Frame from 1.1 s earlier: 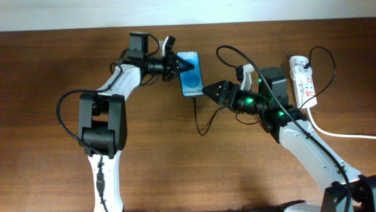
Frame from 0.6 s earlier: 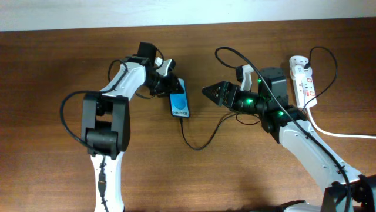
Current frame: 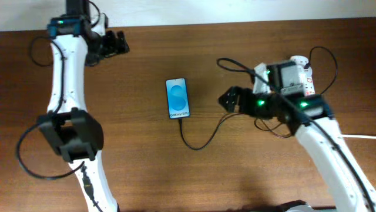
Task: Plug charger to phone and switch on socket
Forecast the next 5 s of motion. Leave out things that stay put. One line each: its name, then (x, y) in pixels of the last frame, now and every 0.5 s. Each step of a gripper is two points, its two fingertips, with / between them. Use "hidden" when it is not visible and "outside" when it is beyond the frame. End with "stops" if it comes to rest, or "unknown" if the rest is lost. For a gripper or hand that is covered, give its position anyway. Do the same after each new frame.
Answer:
robot's left gripper: (105, 58)/(130, 50) (97, 58)/(122, 48) stops
robot's right gripper: (221, 100)/(244, 106) (260, 104)/(294, 110) (349, 89)/(374, 115) (361, 69)/outside (316, 75)/(335, 92) (312, 76)/(333, 91) (310, 78)/(330, 94) (372, 58)/outside (306, 80)/(342, 87) (303, 77)/(338, 85) (300, 79)/(336, 82)

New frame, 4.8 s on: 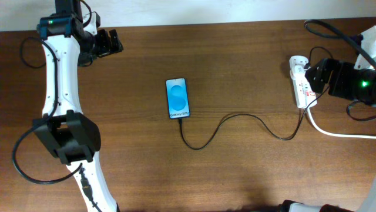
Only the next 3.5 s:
robot's left gripper: (97, 58)/(122, 48) (97, 58)/(122, 48) (97, 58)/(122, 48) (97, 58)/(122, 48) (97, 56)/(122, 48) (113, 85)/(144, 91) (109, 122)/(141, 128) (105, 132)/(136, 136)
robot's right gripper: (303, 77)/(337, 85) (290, 79)/(334, 65) (257, 131)/(289, 120) (253, 135)/(283, 123) stops

